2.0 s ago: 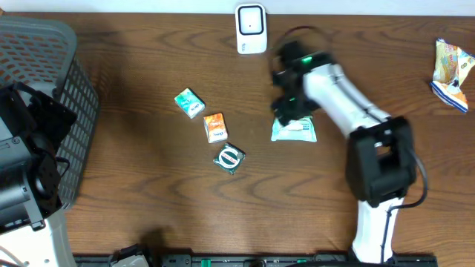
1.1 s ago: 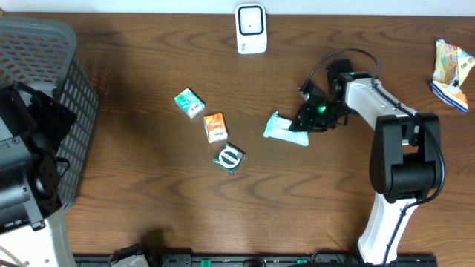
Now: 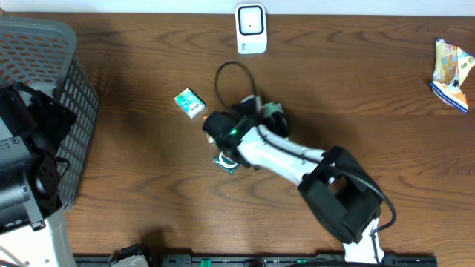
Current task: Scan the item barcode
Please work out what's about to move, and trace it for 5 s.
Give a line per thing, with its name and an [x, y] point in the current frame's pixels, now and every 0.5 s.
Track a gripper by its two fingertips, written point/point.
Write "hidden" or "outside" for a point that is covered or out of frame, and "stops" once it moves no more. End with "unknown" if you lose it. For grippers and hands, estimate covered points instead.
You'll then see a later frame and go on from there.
light teal wipes packet: [272, 113] [269, 125] [267, 124] [258, 128] [257, 128] [261, 122] [251, 95] [243, 80] [244, 78] [256, 88] [266, 106]
robot's right gripper: [265, 130]/[288, 119] [251, 104]/[285, 94] [273, 121]/[290, 122] [260, 127]/[273, 129] [257, 127]/[272, 134] [257, 135]/[258, 135] [258, 85]/[258, 84] [254, 81]/[254, 80] [254, 82]/[254, 81] [267, 94]/[267, 94] [260, 101]/[279, 94]

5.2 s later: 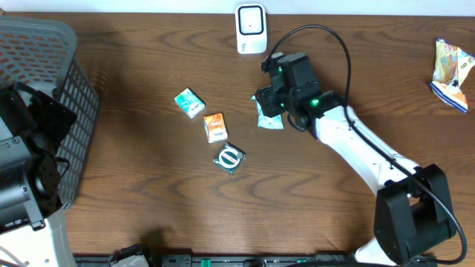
light teal wipes packet: [269, 112] [270, 105] hidden [258, 107] [265, 122] [260, 121] [260, 21] [252, 16] [252, 20] [392, 36] [416, 81]
robot's right gripper: [256, 96]/[274, 88] [257, 115]/[272, 107] [260, 110]/[260, 110] [255, 118]/[255, 118] [281, 100]/[291, 106] [265, 125]/[267, 125] [263, 33]/[263, 33] [251, 24]/[251, 24] [258, 28]/[258, 28] [392, 42]/[394, 44] [372, 40]/[394, 56]

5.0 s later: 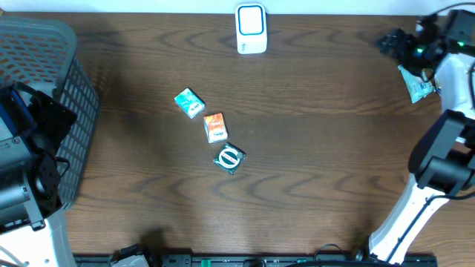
robot's right gripper: [372, 40]/[394, 56] [302, 44]/[325, 52] [257, 74]/[285, 75] [212, 108]/[242, 97] [196, 129]/[225, 111] [195, 131]/[223, 113] [198, 136]/[226, 119] [198, 140]/[224, 123] [195, 138]/[222, 120] [201, 124]/[216, 114] [201, 126]/[213, 117]

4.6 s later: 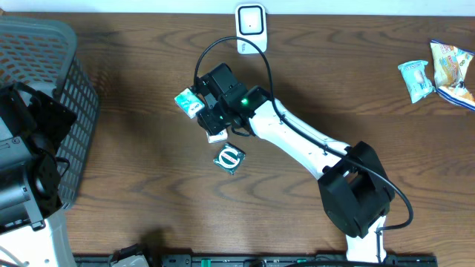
robot's right gripper: [200, 123]/[214, 113] [203, 125]/[214, 117] [198, 125]/[224, 106] [188, 136]/[214, 114] [190, 139]/[212, 119] [206, 132]/[227, 115] [201, 136]/[215, 123] [215, 124]/[226, 114] [224, 118]/[238, 108] [200, 135]/[214, 122] [203, 143]/[214, 130]

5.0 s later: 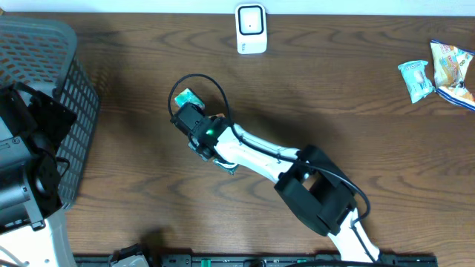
small orange tissue pack: [215, 128] hidden hidden hidden [229, 120] hidden hidden hidden [238, 118] [261, 124] [266, 123]
robot's right gripper: [204, 142]/[216, 130] [213, 135]/[224, 124] [218, 127]/[224, 122] [222, 116]/[222, 116] [246, 103]/[250, 102] [215, 122]/[229, 110] [218, 126]/[230, 114] [228, 123]/[228, 123] [233, 112]/[233, 112] [267, 118]/[271, 120] [290, 108]/[298, 112]

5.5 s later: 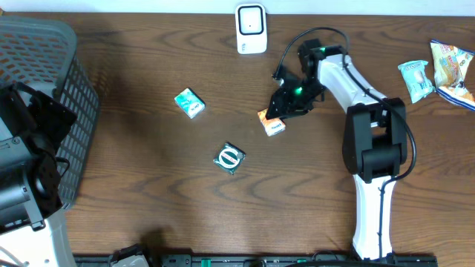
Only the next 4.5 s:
small orange tissue pack: [272, 122] [265, 117] [260, 98] [263, 75] [259, 79] hidden hidden hidden [379, 56] [379, 56]
robot's right gripper: [268, 117]/[279, 117] [267, 120]/[267, 120] [270, 83]/[270, 83] [267, 74]/[267, 74] [256, 97]/[256, 97] [259, 4]/[259, 4] [258, 18]/[258, 18] [350, 21]/[350, 21] [376, 52]/[411, 50] [267, 49]/[287, 43]

